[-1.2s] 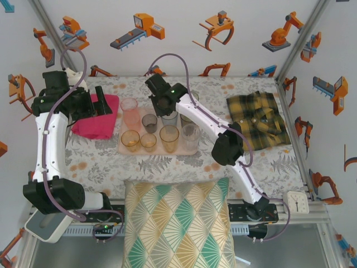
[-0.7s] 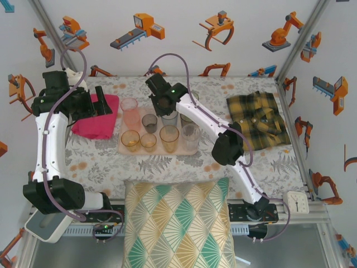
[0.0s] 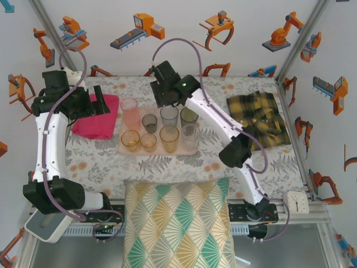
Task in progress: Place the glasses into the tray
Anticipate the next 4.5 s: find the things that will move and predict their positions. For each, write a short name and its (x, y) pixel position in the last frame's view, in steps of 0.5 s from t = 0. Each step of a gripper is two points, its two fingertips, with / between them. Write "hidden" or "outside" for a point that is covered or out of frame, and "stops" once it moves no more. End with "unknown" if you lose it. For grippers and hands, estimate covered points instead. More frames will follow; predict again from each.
robot's left gripper: (85, 104)/(105, 101) (79, 113)/(98, 105) (83, 124)/(99, 116) (98, 125)/(115, 122) (96, 130)/(114, 127) (95, 129)/(113, 125) stops
robot's right gripper: (159, 94)/(168, 91) (227, 85)/(251, 87) (247, 118)/(268, 122) (248, 128)/(267, 133) (247, 125)/(267, 130) stops

